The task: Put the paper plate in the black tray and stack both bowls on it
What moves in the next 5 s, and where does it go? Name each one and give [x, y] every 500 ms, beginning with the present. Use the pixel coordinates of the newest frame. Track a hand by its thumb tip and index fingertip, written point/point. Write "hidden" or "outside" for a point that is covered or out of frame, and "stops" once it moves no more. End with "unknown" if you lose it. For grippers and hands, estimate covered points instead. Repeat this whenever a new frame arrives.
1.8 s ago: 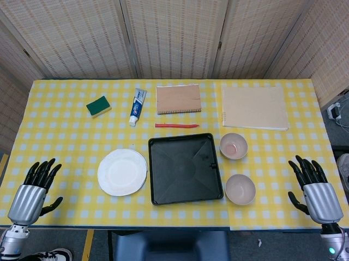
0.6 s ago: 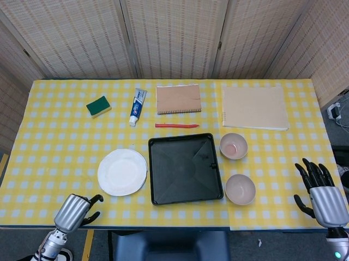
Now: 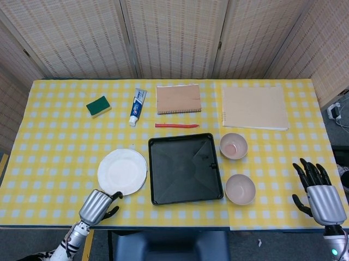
white paper plate: [122, 172] [122, 172] [122, 171] [122, 169] [122, 166] [127, 159] [157, 164] [170, 164] [176, 163] [178, 166] [178, 166]
left robot hand: [118, 207]/[121, 197] [118, 200]/[122, 190] [117, 195]/[120, 185] [116, 191]/[117, 186] [113, 185]/[113, 182] [116, 182]/[116, 177] [145, 184]/[146, 179] [159, 181]/[161, 177] [166, 179]/[170, 174] [168, 187]/[180, 167] [142, 188]/[151, 157]
right robot hand: [293, 195]/[293, 164] [294, 195]/[294, 163] [296, 194]/[296, 163] [295, 195]/[295, 163] [294, 195]/[294, 164] [293, 197]/[292, 165] [297, 198]/[297, 166] [302, 197]/[304, 165] [308, 196]/[311, 163] [310, 197]/[314, 164] [304, 200]/[304, 168]

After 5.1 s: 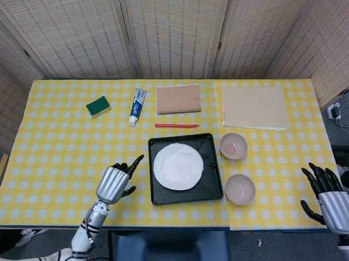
beige bowl: [240, 189] [240, 189] [240, 189] [240, 189] [239, 187] [224, 178] [196, 165] [184, 163] [181, 163] stops
left robot hand: [135, 188]/[143, 156] [69, 195]/[65, 161] [57, 198]/[51, 164] [57, 197]/[50, 164] [58, 198]/[52, 165] [58, 198]/[53, 164] [58, 198]/[53, 164] [58, 198]/[52, 163] [58, 199]/[52, 164] [62, 201]/[58, 166] [64, 201]/[60, 166]
right robot hand: [302, 201]/[302, 169] [282, 204]/[275, 188] [257, 206]/[251, 197] [251, 204]/[246, 197] [247, 202]/[245, 197] [234, 192]/[232, 188] [204, 175]/[202, 172] [193, 176]/[189, 171] [210, 169]/[202, 155] [240, 163]/[232, 144] [245, 162]/[239, 150]

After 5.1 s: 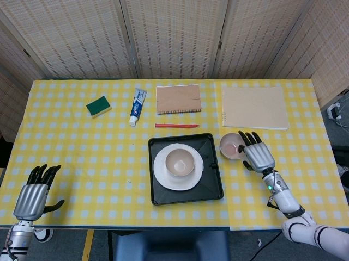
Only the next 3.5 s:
beige bowl with pink bottom: [233, 146] [234, 147] [227, 149] [203, 154] [187, 158] [180, 162] stops
left robot hand: [64, 201]/[61, 166] [62, 201]/[58, 166] [62, 202]/[58, 166] [64, 203]/[60, 167] [62, 203]/[58, 167] [61, 204]/[58, 168] [57, 204]/[52, 167] [61, 203]/[56, 166]
right robot hand: [244, 162]/[239, 152] [239, 161]/[238, 158] [232, 164]/[231, 160] [212, 170]/[209, 165] [195, 173]/[193, 168] [190, 173]/[184, 166] [224, 172]/[215, 145] [296, 198]/[298, 168]

